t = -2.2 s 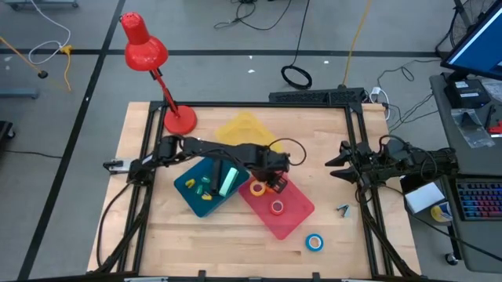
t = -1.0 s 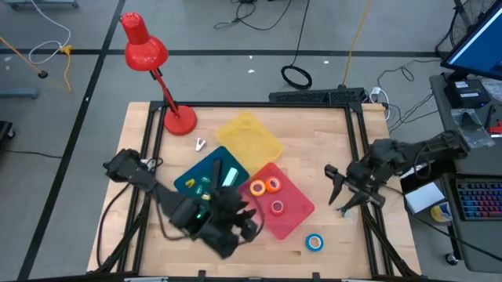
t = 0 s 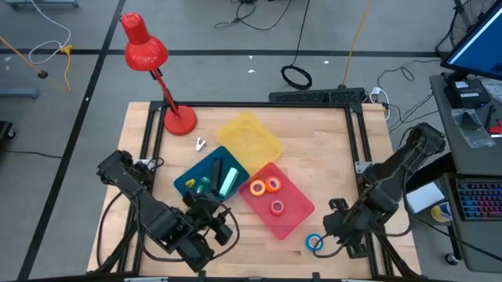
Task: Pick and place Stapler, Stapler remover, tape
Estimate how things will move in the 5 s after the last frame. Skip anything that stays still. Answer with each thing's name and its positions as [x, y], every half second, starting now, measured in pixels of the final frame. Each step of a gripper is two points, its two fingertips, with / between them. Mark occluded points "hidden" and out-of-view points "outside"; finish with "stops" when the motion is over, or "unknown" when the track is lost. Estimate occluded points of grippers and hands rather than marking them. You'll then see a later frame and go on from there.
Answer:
blue tape roll: [315, 242] [315, 242] [315, 242] [315, 242] [315, 242] [315, 242] [315, 241] [322, 241] [296, 193] [291, 199] [291, 200]
robot's left gripper: [223, 200]/[231, 207] [214, 186]/[216, 188] [207, 182]/[207, 182] [192, 167]/[192, 167] [184, 163]/[185, 164] stops
robot's right gripper: [338, 244]/[335, 234] [331, 238]/[331, 229] [326, 232]/[330, 224] [322, 233]/[327, 227] [320, 237]/[325, 232] [317, 239]/[323, 233] [317, 237]/[322, 232] [323, 240]/[324, 239] [297, 188]/[298, 187] [292, 194]/[292, 192] [292, 199]/[293, 195]

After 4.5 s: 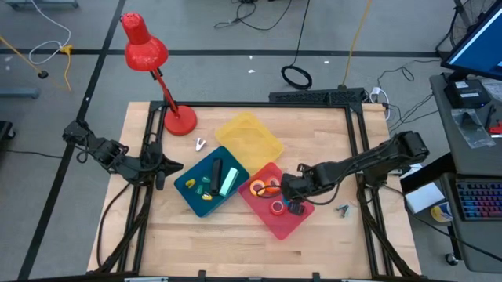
light blue staple remover: [344, 210] [344, 210] [344, 210] hidden hidden hidden hidden hidden hidden hidden [313, 193]
robot's right gripper: [292, 194]/[292, 192] [292, 199]/[293, 195] [291, 198]/[293, 190] [339, 206]/[341, 200] [347, 207]/[350, 198] [347, 205]/[350, 195] [339, 207]/[342, 197] [340, 206]/[342, 198] [340, 204]/[341, 200] [338, 204]/[338, 203] [315, 186]/[316, 185]

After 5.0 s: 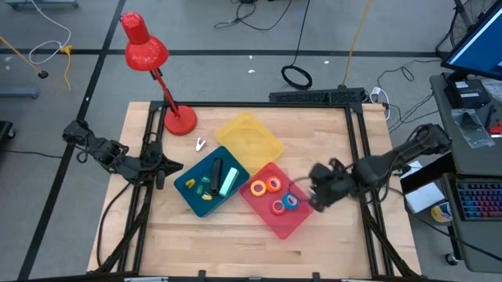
light blue staple remover: [313, 193] [271, 148] [258, 140] hidden [241, 136] [239, 134] stops
robot's left gripper: [184, 166]/[184, 168] [184, 166]/[185, 167] [186, 158]/[186, 159] [191, 148]/[192, 149] [201, 150]/[202, 150] [201, 144]/[202, 145] [201, 145]/[202, 145] [201, 145]/[202, 146] [201, 148]/[202, 148] [203, 144]/[204, 145] [203, 143]/[204, 144]
robot's right gripper: [315, 186]/[316, 185] [267, 135]/[268, 134] [256, 132]/[257, 131] [254, 140]/[255, 139] [253, 142]/[255, 139] [248, 136]/[250, 132] [254, 115]/[257, 111] [259, 112]/[262, 107] [260, 112]/[262, 108] stops

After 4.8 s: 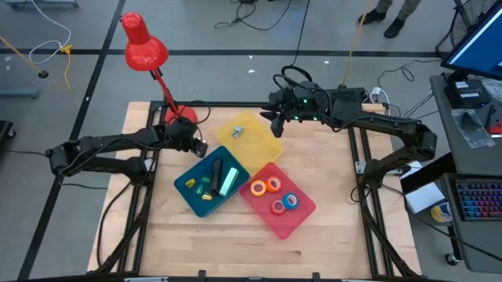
robot's right gripper: [260, 113]/[262, 108] [271, 119]/[273, 114] [300, 125]/[301, 121] [308, 128]/[309, 124] stops

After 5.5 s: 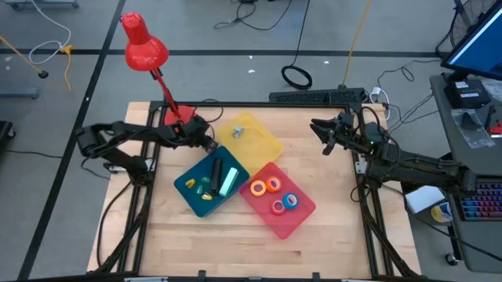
robot's left gripper: [205, 142]/[210, 145] [207, 144]/[209, 144] [202, 140]/[203, 140] [219, 121]/[220, 122] [249, 139]/[250, 139] [249, 150]/[250, 152] [248, 145]/[252, 150] [221, 133]/[224, 139] [194, 158]/[194, 166] [176, 155]/[175, 163] [191, 159]/[191, 167]
robot's right gripper: [310, 123]/[311, 120] [310, 123]/[311, 120] [310, 123]/[311, 120] [310, 123]/[311, 120] [310, 123]/[311, 120] [310, 123]/[311, 120] [310, 123]/[311, 120] [308, 127]/[310, 123] [306, 138]/[307, 135] [318, 143]/[318, 139] [320, 150]/[321, 146]

